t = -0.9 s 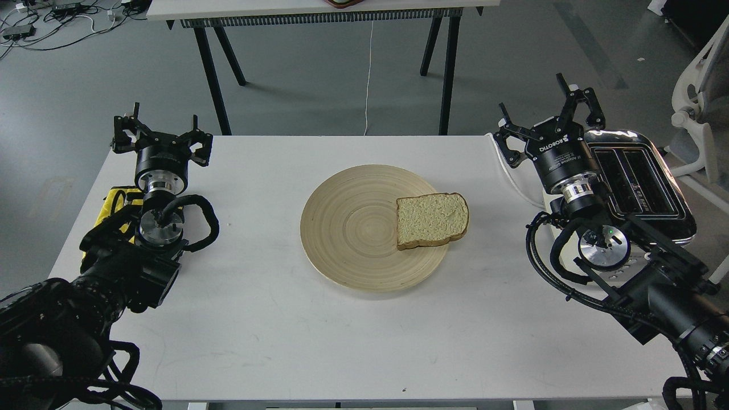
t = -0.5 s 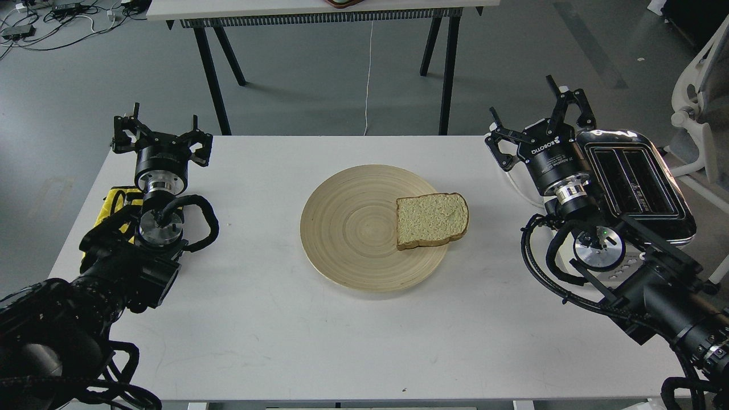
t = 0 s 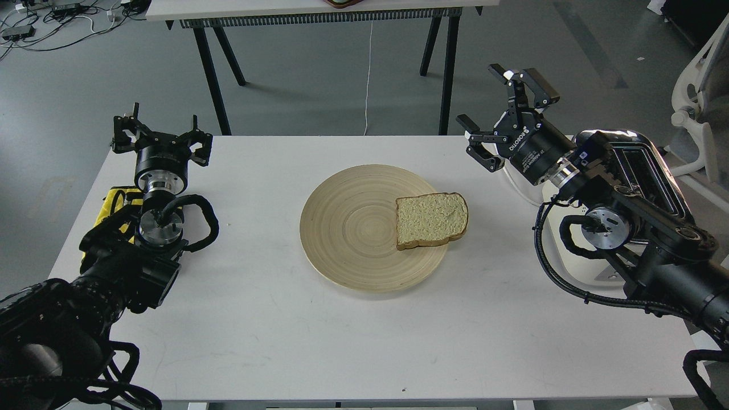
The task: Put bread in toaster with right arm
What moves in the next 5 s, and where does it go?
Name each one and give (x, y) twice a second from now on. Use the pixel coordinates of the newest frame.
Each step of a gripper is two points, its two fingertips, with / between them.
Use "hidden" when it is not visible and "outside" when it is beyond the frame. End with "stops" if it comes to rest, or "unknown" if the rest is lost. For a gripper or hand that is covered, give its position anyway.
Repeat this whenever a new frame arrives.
slice of bread: (432, 220) (432, 220) (432, 220) (432, 220) (432, 220) (431, 220) (427, 218) (442, 165) (579, 86) (646, 99) (660, 136)
robot's right gripper: (486, 72)/(460, 118) (474, 142)/(489, 168) (467, 181)/(490, 201) (453, 203)/(478, 220) (445, 210)/(462, 222) (445, 219)/(454, 224) (447, 216)/(450, 218) (457, 162)/(459, 164) (602, 78)/(604, 80) (689, 105)/(691, 107) (689, 143)/(692, 144)

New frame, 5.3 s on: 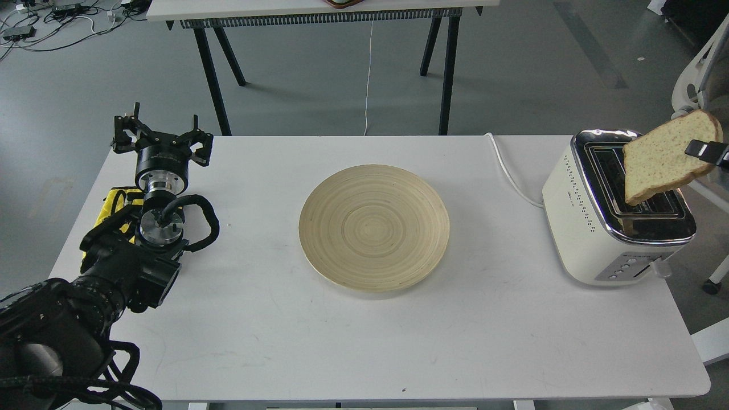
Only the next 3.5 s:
slice of bread: (669, 157) (660, 164) (645, 169) (631, 172) (622, 174) (622, 174) hidden (622, 174)
robot's right gripper: (690, 147)/(694, 148) (691, 155)/(695, 156) (662, 164)/(666, 165) (631, 167)/(652, 173) (631, 135)/(665, 153) (594, 52)/(574, 106) (514, 64)/(472, 108) (519, 76)/(468, 110)

